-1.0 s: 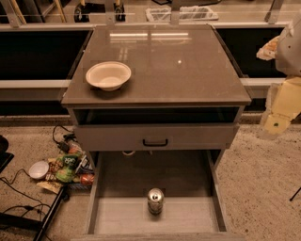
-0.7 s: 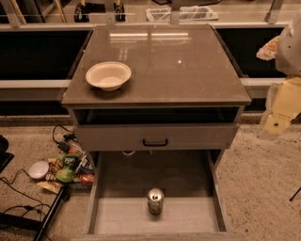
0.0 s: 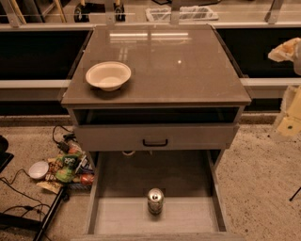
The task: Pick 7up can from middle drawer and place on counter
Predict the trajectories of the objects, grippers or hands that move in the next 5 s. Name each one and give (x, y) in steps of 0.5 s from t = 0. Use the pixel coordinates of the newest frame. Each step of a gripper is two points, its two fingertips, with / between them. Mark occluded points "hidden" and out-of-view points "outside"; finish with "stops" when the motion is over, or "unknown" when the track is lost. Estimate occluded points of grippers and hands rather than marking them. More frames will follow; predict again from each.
robot gripper with yellow fingers: (269, 56)/(276, 138) (262, 78)/(264, 154) (256, 101)/(252, 170) (245, 118)/(238, 181) (227, 125)/(219, 184) (206, 136)/(198, 190) (188, 150)/(181, 201) (174, 163)/(170, 213) (164, 174)/(163, 223) (154, 184)/(153, 216) (145, 191)/(144, 211)

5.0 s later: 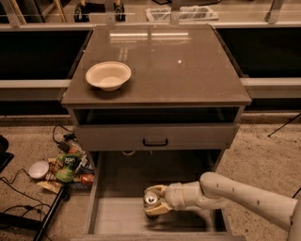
7up can: (151, 204) (169, 186) (200, 149) (211, 94) (198, 46) (176, 43) (162, 48) (160, 52) (159, 56) stops
robot gripper with yellow fingers: (145, 191)/(144, 211) (162, 170)/(161, 189) (193, 131)/(190, 149) (204, 75)/(198, 92) (190, 28)/(185, 40) (166, 26)/(162, 35) (152, 33)/(148, 41) (151, 37)/(147, 44) (150, 40)/(145, 48) (148, 39)/(142, 49) (145, 37)/(137, 52)

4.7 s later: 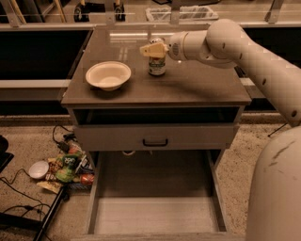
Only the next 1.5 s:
robot gripper with yellow fingers: (147, 39)/(140, 50) (144, 36)/(136, 53) (143, 24)/(134, 41) (144, 13)/(133, 28)

